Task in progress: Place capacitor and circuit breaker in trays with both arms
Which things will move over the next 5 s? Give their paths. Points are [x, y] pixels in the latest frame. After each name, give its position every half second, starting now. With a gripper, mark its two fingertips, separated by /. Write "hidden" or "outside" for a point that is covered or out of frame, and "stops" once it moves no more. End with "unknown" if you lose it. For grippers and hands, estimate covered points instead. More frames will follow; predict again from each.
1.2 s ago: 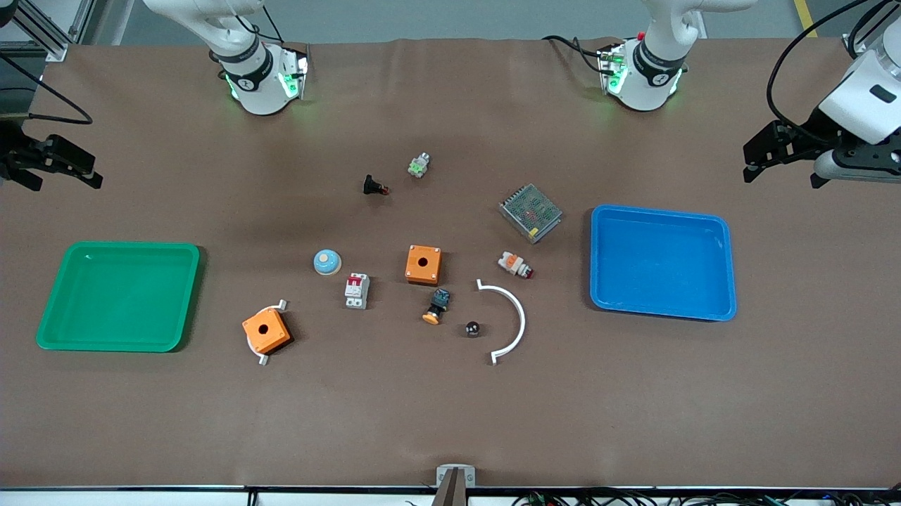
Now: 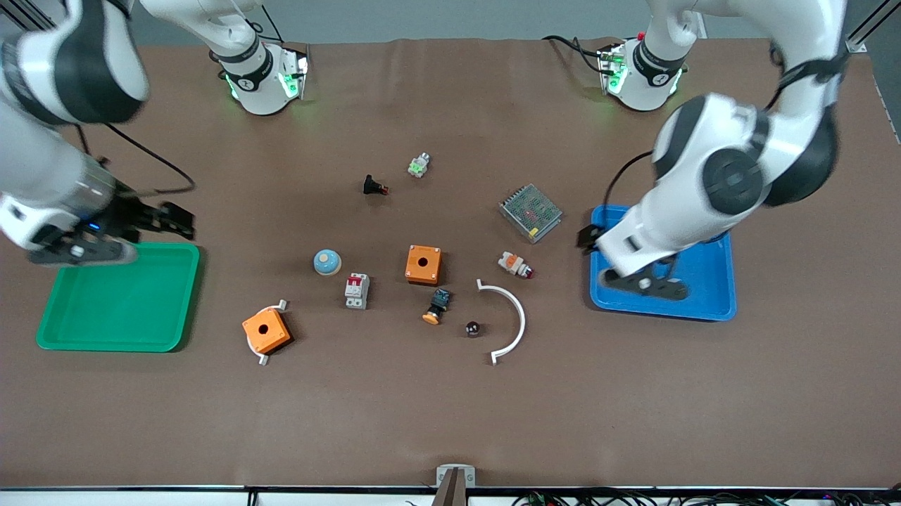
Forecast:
white circuit breaker with red switches: [358, 291] [358, 291] [358, 291] [358, 291] [351, 291] [287, 287] [186, 285] [140, 288] [140, 291] [148, 294] [152, 295]
robot's left gripper: [582, 253]/[629, 262] [499, 301]/[540, 307] [460, 320]/[498, 324] [455, 323]/[490, 327] [462, 326]/[481, 328] [462, 328]/[479, 329] [462, 332]/[478, 333] [464, 333]/[478, 335] [506, 334]/[521, 334] [600, 309]/[616, 308] [649, 280]/[664, 281]
robot's right gripper: [146, 241]/[197, 238] [262, 272]/[306, 274] [325, 283]/[363, 287] [339, 285]/[372, 288] [349, 291]/[365, 293] [289, 284]/[307, 285] [162, 286]/[182, 283] [115, 293]/[133, 288] [133, 293]/[149, 288] [138, 296]/[155, 291] [117, 300]/[156, 288]

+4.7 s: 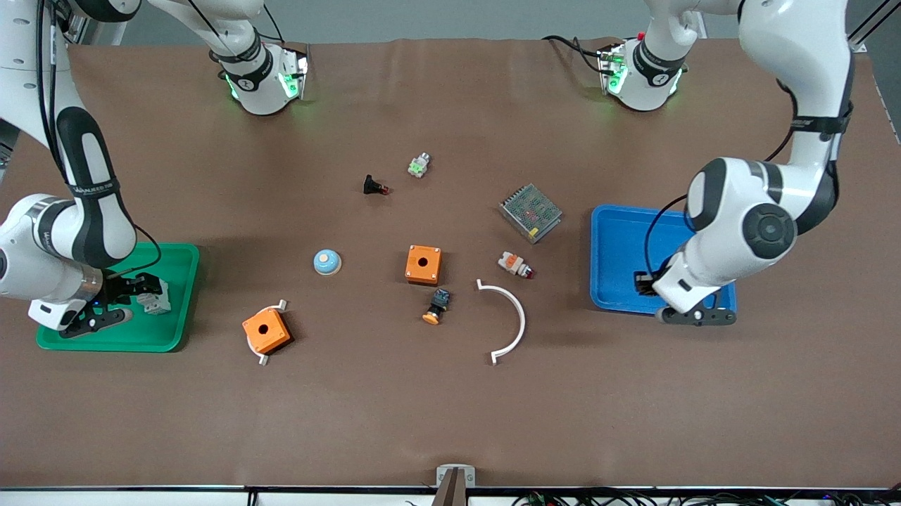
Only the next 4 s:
robot's left gripper: [640, 292]/[656, 292] [642, 275]/[657, 276] [641, 269]/[655, 271] [637, 275]/[670, 281] [660, 284]/[704, 290] [708, 273]/[759, 271] [767, 217]/[826, 216] [769, 194]/[830, 196] [771, 196]/[832, 197]
robot's right gripper: [129, 300]/[157, 291] [108, 292]/[151, 282] [93, 246]/[144, 242] [73, 207]/[128, 204] [61, 189]/[117, 186] [55, 181]/[112, 178] stops

